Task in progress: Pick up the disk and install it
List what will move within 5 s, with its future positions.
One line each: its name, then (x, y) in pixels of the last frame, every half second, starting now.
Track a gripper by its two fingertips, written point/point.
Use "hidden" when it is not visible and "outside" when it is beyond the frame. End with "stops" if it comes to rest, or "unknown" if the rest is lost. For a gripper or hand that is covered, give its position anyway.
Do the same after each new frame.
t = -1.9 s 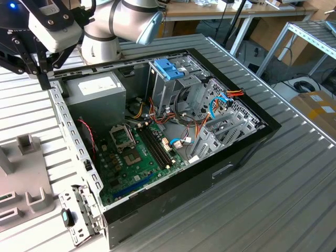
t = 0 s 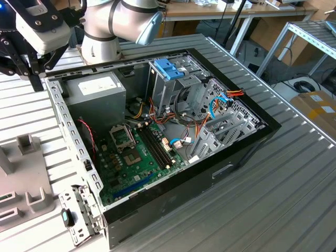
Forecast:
gripper: (40, 91)/(40, 91) (39, 91)/(38, 91) (33, 93)/(33, 93) (33, 93)/(32, 93) (31, 93)/(31, 93) (30, 93)/(29, 93) (29, 94)/(28, 94) (27, 94)/(27, 94) (26, 94)/(25, 94) (24, 95)/(24, 95) (23, 95)/(23, 95)

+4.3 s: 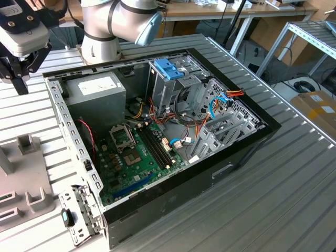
gripper: (25, 94)/(25, 95) (24, 95)/(23, 95) (22, 95)/(22, 95) (21, 95)/(20, 96) (19, 96)/(18, 96) (17, 96)/(17, 96) (15, 97)/(14, 97) (14, 97)/(13, 97) stops

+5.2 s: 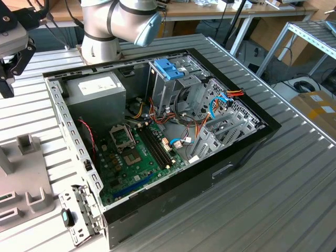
gripper: (11, 98)/(10, 98) (9, 98)/(9, 98) (8, 98)/(8, 99) (7, 99)/(7, 99) (6, 99)/(6, 99) (5, 99)/(4, 99) (4, 99)/(3, 100) (2, 100)/(2, 100) (1, 100)/(1, 100) stops

